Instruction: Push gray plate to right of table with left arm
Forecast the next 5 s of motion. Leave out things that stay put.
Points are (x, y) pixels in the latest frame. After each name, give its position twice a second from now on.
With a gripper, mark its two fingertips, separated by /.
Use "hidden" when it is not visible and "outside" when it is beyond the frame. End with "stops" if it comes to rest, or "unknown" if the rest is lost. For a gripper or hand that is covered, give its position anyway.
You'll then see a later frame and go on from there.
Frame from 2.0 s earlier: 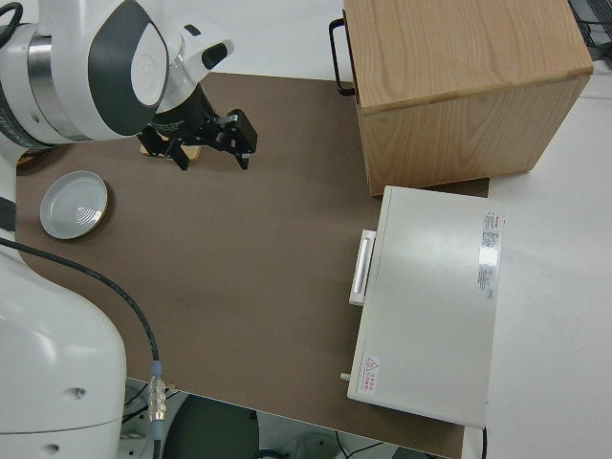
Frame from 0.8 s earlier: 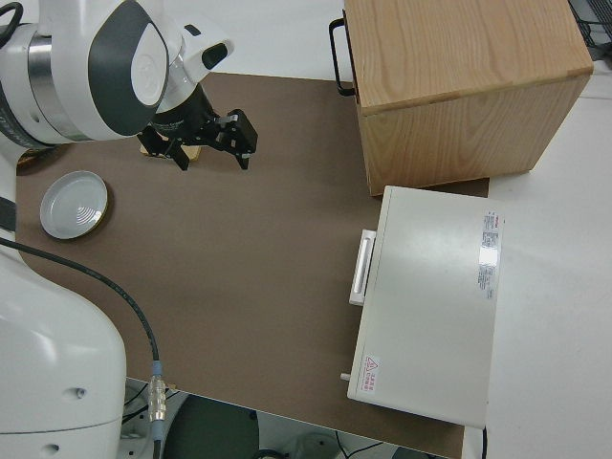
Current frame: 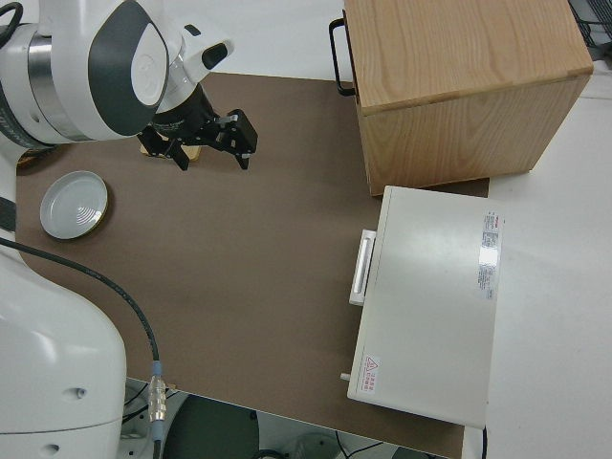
gray plate: (74, 205) (74, 205) (74, 205) (74, 205) (74, 205) (75, 205) (76, 205) (78, 206) (81, 206) (100, 213) (121, 221)
left gripper: outside outside outside (40, 207)/(5, 220) (43, 209)/(15, 220) (48, 211)/(31, 220) (52, 214)/(47, 220) (55, 216)/(53, 220) (57, 216)/(55, 220) (75, 224)/(74, 228) (96, 234)/(94, 238)

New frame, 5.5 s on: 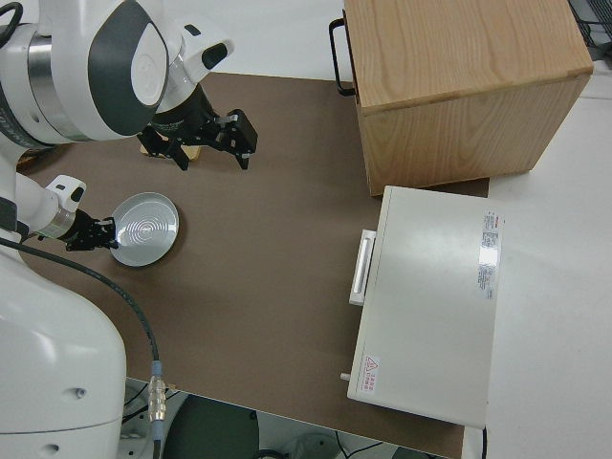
gray plate: (143, 229) (160, 232) (175, 236) (190, 241) (205, 246) (211, 247) (218, 248) (225, 249) stops
left gripper: (119, 244)/(117, 248) (134, 247)/(132, 251) (150, 252)/(148, 256) (165, 258)/(163, 262) (180, 264)/(178, 268) (189, 263)/(176, 272) (199, 261)/(175, 277) (206, 258)/(171, 279) (175, 234)/(138, 252) (145, 209)/(104, 224) (119, 187)/(76, 200)

